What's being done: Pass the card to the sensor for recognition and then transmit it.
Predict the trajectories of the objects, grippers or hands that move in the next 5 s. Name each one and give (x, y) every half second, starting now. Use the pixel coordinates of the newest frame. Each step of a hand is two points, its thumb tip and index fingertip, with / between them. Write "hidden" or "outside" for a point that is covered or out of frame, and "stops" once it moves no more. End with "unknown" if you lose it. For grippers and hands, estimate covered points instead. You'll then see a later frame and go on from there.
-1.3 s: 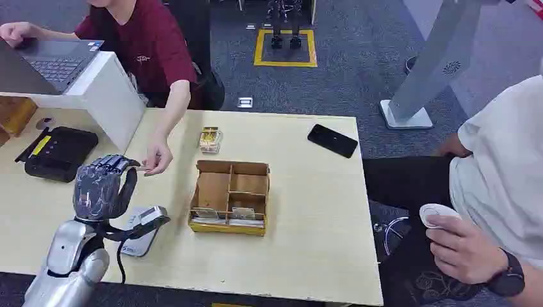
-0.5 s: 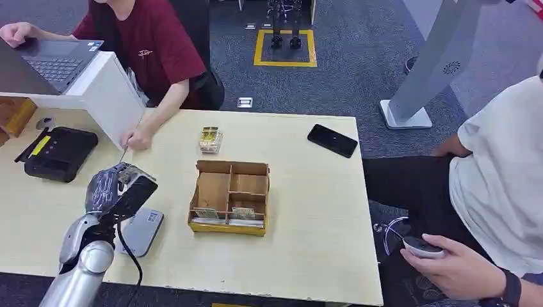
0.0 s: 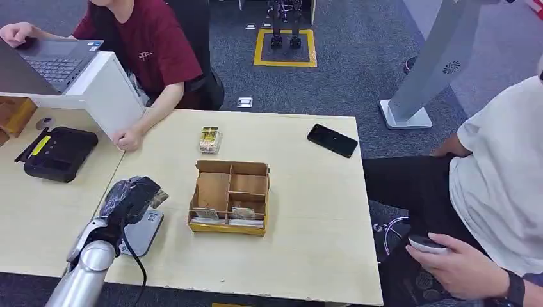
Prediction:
printed ID card: (155, 198) (153, 203) (151, 209) (148, 215) (139, 219) (130, 223) (131, 228) (128, 232) hidden hidden (80, 144)
white handheld controller: (432, 251) (438, 258) (443, 264) (448, 270) (447, 273) (446, 276) (433, 282) (424, 289) (419, 281) (408, 261) (398, 242)
robot hand: (148, 197)/(151, 191) (146, 203)/(148, 197) (144, 209)/(146, 202) (140, 215)/(142, 208) (131, 219)/(133, 212) (123, 224)/(125, 216) (123, 228)/(126, 221) (122, 232)/(126, 224) (116, 220)/(119, 212) (96, 190)/(96, 181) (76, 160)/(73, 151)
right hand of person in red: (115, 140)/(120, 147) (115, 140)/(120, 147) (115, 140)/(120, 147) (115, 140)/(120, 147) (115, 140)/(120, 147) (115, 140)/(120, 147) (115, 140)/(120, 147) (115, 140)/(120, 147) (115, 138)/(120, 146) (115, 132)/(120, 144) (115, 127)/(120, 141)
operator's hand with wristwatch: (428, 235)/(406, 247) (434, 241)/(411, 254) (439, 248)/(415, 261) (444, 253)/(419, 268) (443, 257)/(419, 270) (442, 260)/(419, 273) (427, 265)/(408, 280) (417, 272)/(401, 290) (411, 263)/(396, 281) (398, 245)/(384, 263) (385, 226)/(372, 245)

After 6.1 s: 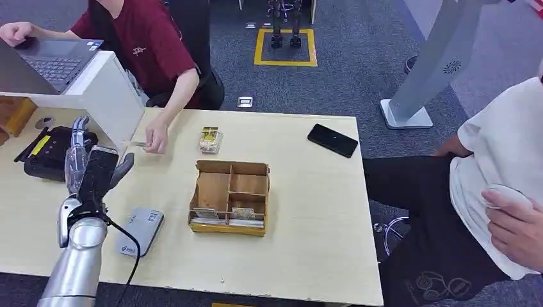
white handheld controller: (510, 207) (516, 202) (490, 187) (481, 187) (487, 186) (483, 183) (470, 179) (458, 177) stops
robot hand: (132, 154)/(86, 118) (179, 226)/(176, 177) (182, 254)/(198, 211) (178, 225)/(202, 185) (173, 224)/(199, 183) (181, 236)/(206, 194) (185, 238)/(209, 197) (196, 237)/(218, 195) (196, 234)/(216, 191) stops
left hand of person in red: (19, 37)/(8, 37) (19, 38)/(8, 38) (42, 36)/(22, 45) stops
right hand of person in red: (148, 142)/(145, 149) (132, 148)/(143, 157) stops
operator's hand with wristwatch: (512, 197)/(483, 193) (516, 191)/(490, 187) (490, 176)/(464, 176) (481, 176)/(456, 178) (487, 174)/(462, 176) (484, 171)/(459, 173) (470, 168)/(446, 171) (458, 166)/(434, 169) stops

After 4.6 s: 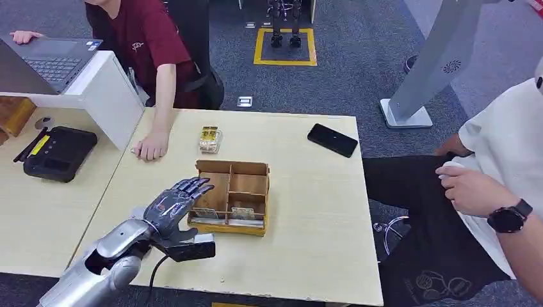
pale printed card: (205, 214) (205, 214) (205, 214) (205, 214) (205, 214) (209, 220) (206, 216) (186, 191) (146, 143) (140, 137) (144, 142)
white handheld controller: (460, 180) (457, 178) (455, 176) (453, 175) (451, 176) (456, 175) (487, 165) (460, 170) (421, 179) (427, 217) (445, 261)
robot hand: (197, 230)/(213, 187) (200, 232)/(216, 188) (202, 233)/(219, 189) (205, 230)/(219, 195) (206, 223)/(216, 204) (205, 221)/(210, 215) (204, 218)/(208, 212) (188, 193)/(189, 187) (142, 145)/(144, 140) (125, 139)/(117, 123) (117, 145)/(97, 114)
right hand of person in red: (134, 152)/(142, 159) (134, 152)/(142, 159) (134, 152)/(142, 159) (134, 152)/(142, 159) (134, 152)/(142, 159) (135, 152)/(142, 159) (133, 153)/(141, 161) (132, 148)/(139, 157) (143, 137)/(147, 145) stops
operator's hand with wristwatch: (461, 169)/(436, 171) (459, 167)/(434, 170) (456, 166)/(433, 168) (455, 166)/(432, 168) (454, 168)/(431, 170) (460, 165)/(436, 167) (491, 156)/(464, 153) (469, 160)/(439, 163) (431, 169)/(400, 176) (430, 205)/(404, 215) (439, 247)/(421, 261)

